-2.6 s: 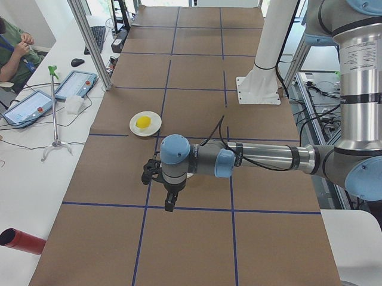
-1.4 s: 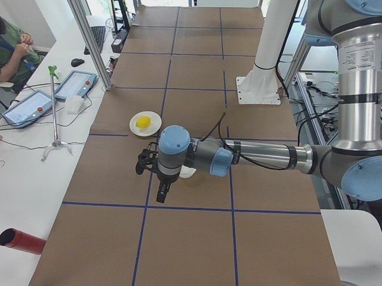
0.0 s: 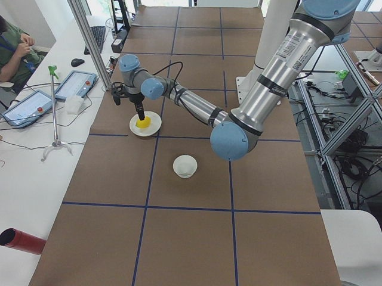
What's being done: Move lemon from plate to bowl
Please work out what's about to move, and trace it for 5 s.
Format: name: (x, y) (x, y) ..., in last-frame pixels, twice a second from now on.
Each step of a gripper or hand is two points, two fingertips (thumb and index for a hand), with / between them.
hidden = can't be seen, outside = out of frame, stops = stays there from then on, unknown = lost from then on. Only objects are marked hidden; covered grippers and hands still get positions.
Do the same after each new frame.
yellow lemon: (143, 122) (143, 122) (143, 122) (143, 122) (142, 120) (141, 118) (152, 131) (166, 149) (178, 161) (184, 164) (185, 166)
black robot gripper: (142, 120)/(143, 116) (146, 122)/(146, 118) (149, 125)/(149, 120) (147, 129)/(147, 123) (146, 127)/(146, 121) (144, 124)/(144, 119) (155, 139)/(155, 133) (168, 157)/(169, 151) (180, 170)/(180, 164) (186, 173)/(186, 166) (185, 174)/(185, 167)
human hand on the right: (26, 42)/(29, 44) (26, 42)/(30, 44) (27, 42)/(31, 44) (34, 38)/(39, 39) (35, 37)/(41, 39) (37, 37)/(43, 39) (33, 38)/(39, 40) (29, 40)/(33, 42) (26, 41)/(29, 43) (27, 41)/(31, 43) (32, 38)/(37, 40)

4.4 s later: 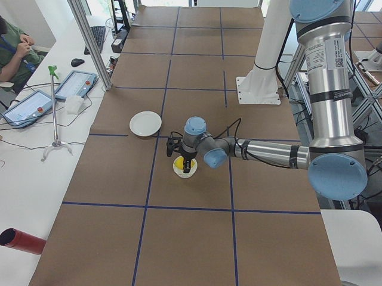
black robot gripper: (186, 173)/(186, 166) (185, 173)/(185, 167) (184, 174)/(185, 167) (185, 173)/(185, 166) (179, 179)/(180, 171) (172, 194)/(174, 187) (172, 214)/(173, 208) (175, 214)/(176, 208) stops
human hand on the left: (27, 44)/(30, 46) (27, 45)/(31, 47) (27, 45)/(30, 47) (10, 39)/(9, 38) (5, 37)/(2, 35) (12, 39)/(11, 38) (26, 43)/(29, 44) stops
human hand on the right: (26, 42)/(29, 44) (31, 39)/(36, 41) (35, 36)/(41, 38) (37, 36)/(43, 38) (37, 36)/(43, 38) (33, 37)/(38, 39) (25, 40)/(27, 42) (25, 40)/(27, 41) (25, 39)/(27, 41) (27, 39)/(32, 38) (29, 38)/(37, 35)

